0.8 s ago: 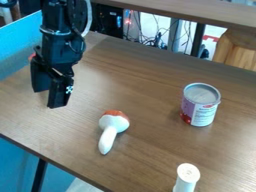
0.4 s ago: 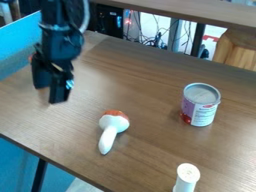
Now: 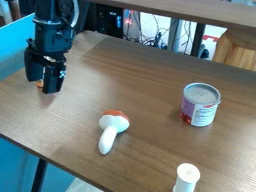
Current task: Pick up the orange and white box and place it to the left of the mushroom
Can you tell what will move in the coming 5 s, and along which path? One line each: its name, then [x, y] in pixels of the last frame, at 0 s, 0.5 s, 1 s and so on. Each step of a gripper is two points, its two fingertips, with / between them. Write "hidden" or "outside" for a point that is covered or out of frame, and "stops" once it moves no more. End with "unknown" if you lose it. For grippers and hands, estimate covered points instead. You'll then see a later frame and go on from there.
orange and white box: [41, 67] [41, 67] [41, 67] [41, 67] [41, 67] [41, 67] [40, 67] [43, 71] [41, 85] [40, 99] [55, 107]
black robot gripper: [35, 79]/[51, 92] [24, 59]/[41, 70] [13, 39]/[31, 48] [18, 45]/[38, 53] [20, 52]/[40, 59] [24, 53]/[40, 60] [30, 58]/[38, 61] [32, 62]/[41, 66] [30, 75]/[39, 79] [28, 88]/[36, 93] [43, 96]/[51, 103]

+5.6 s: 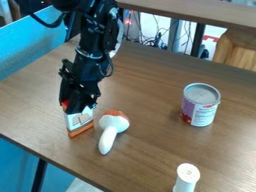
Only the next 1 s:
black robot gripper: [67, 103]/[74, 113] [62, 96]/[75, 110] [60, 85]/[77, 101]

